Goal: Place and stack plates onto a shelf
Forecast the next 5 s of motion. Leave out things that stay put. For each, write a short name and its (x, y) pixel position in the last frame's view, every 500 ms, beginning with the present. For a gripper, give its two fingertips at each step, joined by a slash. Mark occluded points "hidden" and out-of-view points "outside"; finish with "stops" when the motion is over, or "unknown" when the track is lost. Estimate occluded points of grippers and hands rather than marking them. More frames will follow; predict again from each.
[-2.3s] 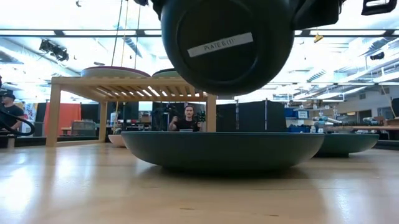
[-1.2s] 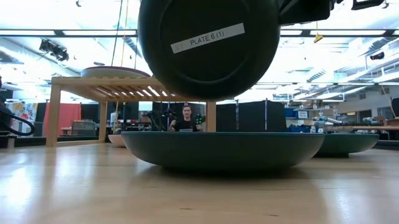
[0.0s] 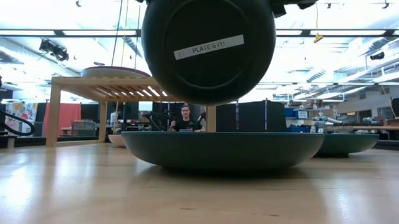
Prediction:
black plate: (208, 40) (215, 28) (223, 15) (184, 11) (144, 26) (116, 53) (114, 59) (115, 60) stops
robot's left gripper: outside outside outside outside (149, 5)/(149, 5) (129, 48)/(130, 48) (129, 53)/(130, 54) stops
robot's right gripper: (270, 0)/(253, 10) (310, 16)/(299, 24) (314, 44)/(303, 50) (319, 68)/(308, 73) (315, 66)/(304, 72) (314, 66)/(304, 71) (313, 64)/(302, 70) stops

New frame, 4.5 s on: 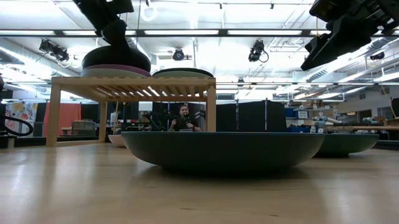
robot's left gripper: (129, 53)/(131, 55) (128, 53)/(132, 55) (129, 52)/(133, 55) (137, 42)/(142, 44) (151, 34)/(153, 27) (147, 5)/outside (152, 56)/(141, 48) (157, 104)/(156, 111) (152, 130)/(158, 139) (154, 135)/(162, 142) (154, 141)/(160, 145)

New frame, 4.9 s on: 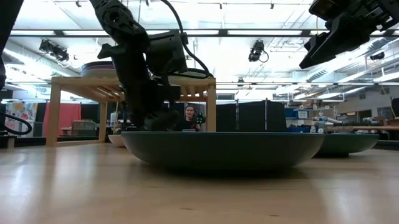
pink plate: (149, 140) (148, 140) (147, 139) (145, 132) (143, 118) (141, 101) (146, 65) (174, 29) (193, 5) (198, 1) (201, 1)
robot's left gripper: (154, 140)/(161, 145) (155, 145)/(158, 147) (155, 143)/(156, 144) (153, 129)/(154, 129) (148, 101)/(148, 100) (144, 64)/(144, 63) (132, 9)/(132, 8) outside outside stops
robot's right gripper: (310, 61)/(300, 67) (310, 61)/(300, 67) (310, 61)/(300, 67) (310, 60)/(300, 67) (310, 60)/(300, 67) (308, 58)/(298, 65) (300, 46)/(291, 54) (295, 27)/(285, 38) outside outside outside

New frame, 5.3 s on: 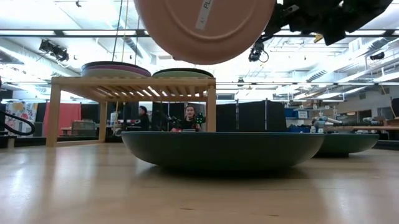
pink plate: (205, 0) (207, 1) (210, 1) (217, 3) (228, 14) (242, 31) (255, 48) (273, 56) (274, 55) (247, 45) (220, 41)
robot's left gripper: outside outside outside outside outside outside outside outside (174, 3)/outside (155, 24)/(142, 10) (139, 44)/(126, 34)
robot's right gripper: outside/(255, 2) outside outside outside outside outside (293, 1)/(291, 3) (302, 31)/(301, 32) (290, 30)/(289, 31) (260, 24)/(260, 25) (231, 32)/(231, 33)

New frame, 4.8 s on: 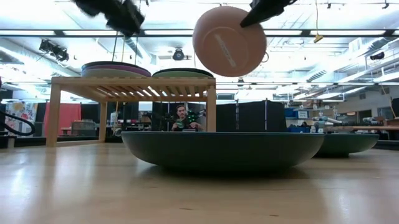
pink plate: (229, 42) (206, 39) (194, 43) (190, 52) (185, 60) (183, 64) (183, 67) (183, 69) (183, 67) (182, 69) (182, 70)
robot's left gripper: (140, 30)/(125, 18) (137, 60)/(126, 51) stops
robot's right gripper: (241, 26)/(241, 27) (217, 35)/(216, 35) (195, 45)/(194, 45) (194, 65)/(194, 64) (191, 62)/(191, 61) (190, 61)/(190, 60) (191, 61)/(189, 60) (191, 62)/(190, 59) (182, 51)/(182, 48) (183, 49)/(184, 47) (197, 29)/(197, 28)

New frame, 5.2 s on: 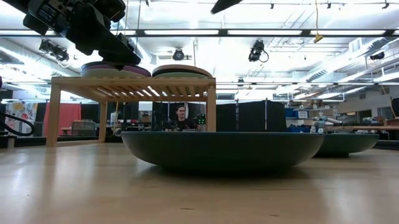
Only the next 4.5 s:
dark green plate: (319, 144) (319, 144) (319, 144) (319, 144) (319, 144) (317, 141) (311, 135) (307, 132) (316, 140) (321, 143)
robot's right gripper: (210, 14)/(210, 15) outside/(261, 1) (284, 24)/(283, 29) (294, 85)/(293, 88) (305, 119)/(305, 122) (310, 134)/(311, 136) (319, 148)/(321, 150) (317, 147)/(318, 149) (317, 148)/(317, 148) (308, 143)/(308, 143)

